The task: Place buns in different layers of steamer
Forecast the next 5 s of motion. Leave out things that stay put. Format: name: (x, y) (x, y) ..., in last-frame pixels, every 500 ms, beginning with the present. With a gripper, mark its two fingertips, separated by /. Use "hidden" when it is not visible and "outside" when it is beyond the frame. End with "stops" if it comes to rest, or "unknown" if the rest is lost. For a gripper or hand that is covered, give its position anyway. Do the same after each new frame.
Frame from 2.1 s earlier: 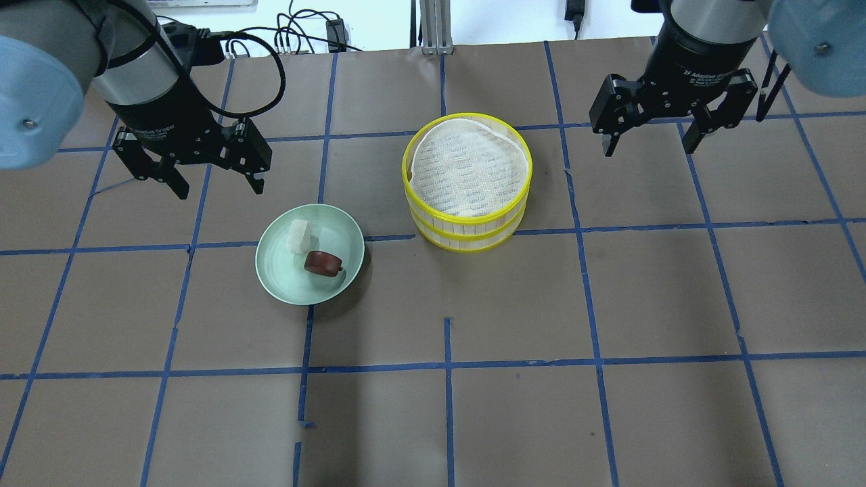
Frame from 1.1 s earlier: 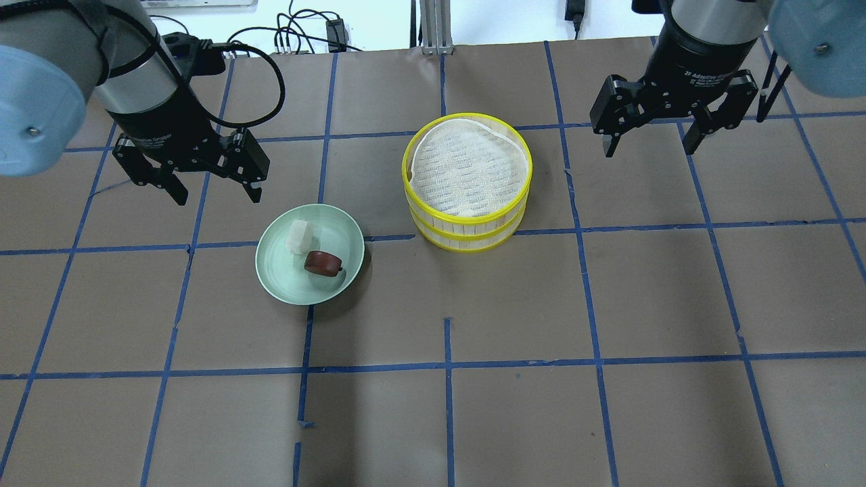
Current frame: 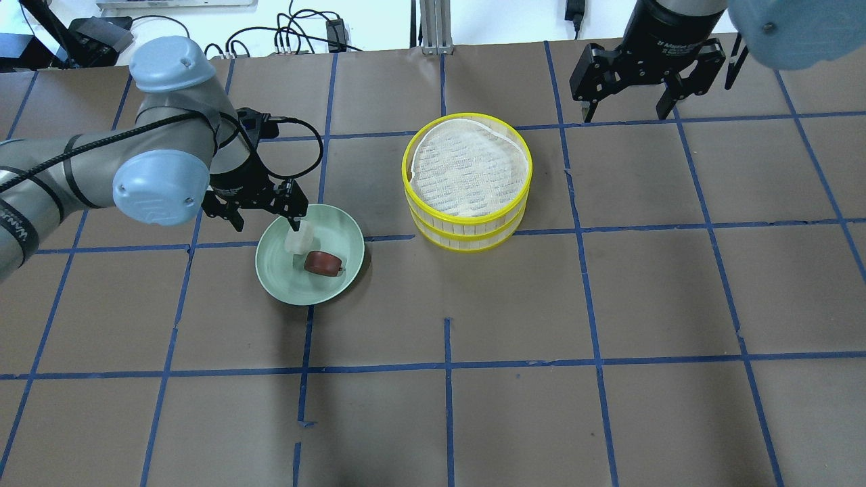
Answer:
white bun: (298, 238) (298, 239) (297, 239) (292, 239) (277, 218) (261, 196) (259, 185) (297, 182) (380, 170) (450, 161) (444, 172)
yellow steamer layer with cloth liner: (467, 173) (467, 173) (467, 173) (467, 173) (471, 174) (474, 175) (521, 171) (595, 165) (634, 167) (667, 169) (667, 169)
robot's left gripper: (244, 228)/(295, 227) (264, 238)/(310, 237) (270, 239)/(313, 238) (278, 238)/(307, 236) (288, 231)/(294, 231) (269, 186)/(273, 186) (256, 181)/(260, 180) (291, 178)/(296, 177) (407, 155)/(410, 154) (457, 160)/(461, 158) (447, 176)/(474, 161)
robot's right gripper: (588, 117)/(656, 115) (565, 127)/(625, 126) (531, 132)/(585, 132) (507, 158)/(556, 159) (513, 174)/(541, 175) (528, 178)/(532, 178) (572, 164)/(577, 164) (679, 152)/(684, 151) (727, 158)/(732, 157) stops

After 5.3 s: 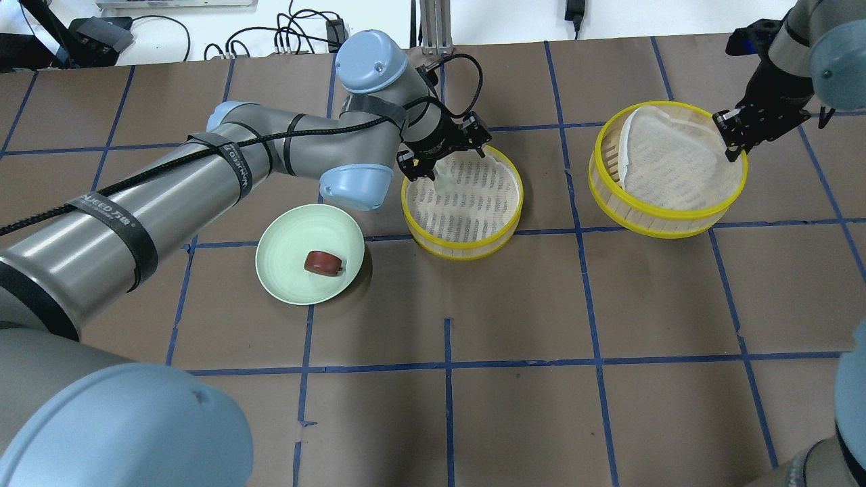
brown bun: (323, 264) (323, 264) (323, 264) (323, 264) (323, 264) (323, 264) (323, 264) (320, 261) (315, 256) (297, 241) (270, 217)
yellow steamer layer with cloth liner: (667, 169) (666, 170) (633, 167) (597, 164) (560, 160) (482, 155) (453, 163) (453, 172) (458, 178) stops
robot's left gripper: (438, 176)/(477, 155) (425, 159)/(472, 140) (423, 149)/(470, 129) (396, 142)/(446, 122) (300, 167)/(351, 155) (276, 235)/(325, 225) (286, 256)/(332, 248) (301, 261)/(343, 250) (319, 258)/(330, 254) (293, 235)/(297, 233) (264, 210)/(269, 209)
robot's right gripper: (730, 157)/(735, 156) (728, 158)/(733, 158) (725, 157)/(730, 157) (703, 156)/(708, 156) (630, 157)/(635, 157) (546, 157)/(551, 158) (510, 169)/(514, 170) (514, 178)/(518, 178) (521, 184)/(526, 185) (523, 189)/(528, 189) (514, 180)/(540, 183)

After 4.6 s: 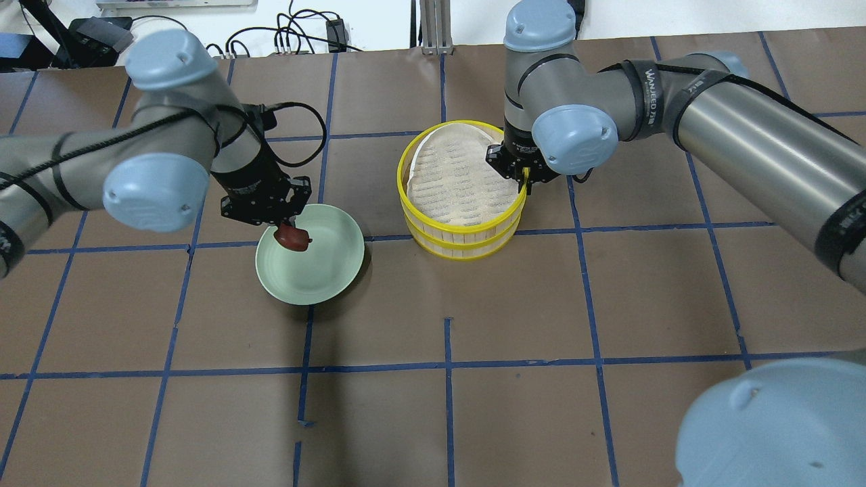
brown bun: (292, 238) (277, 214) (341, 188) (409, 145) (438, 127) (433, 162) stops
robot's left gripper: (287, 230)/(292, 229) (267, 208)/(272, 207) (333, 181)/(337, 179) (402, 139)/(406, 136) (429, 119)/(433, 114) (419, 125)/(442, 100) (360, 137)/(407, 111) (248, 169)/(307, 157) (193, 203)/(263, 192) (188, 207)/(258, 196) (186, 210)/(256, 200)
robot's right gripper: (523, 189)/(527, 189) (511, 176)/(545, 180) (542, 133)/(601, 138) (554, 117)/(622, 125) (567, 120)/(638, 118) (592, 116)/(662, 111) (589, 122)/(659, 118) (590, 126)/(660, 121) (595, 128)/(665, 123) stops

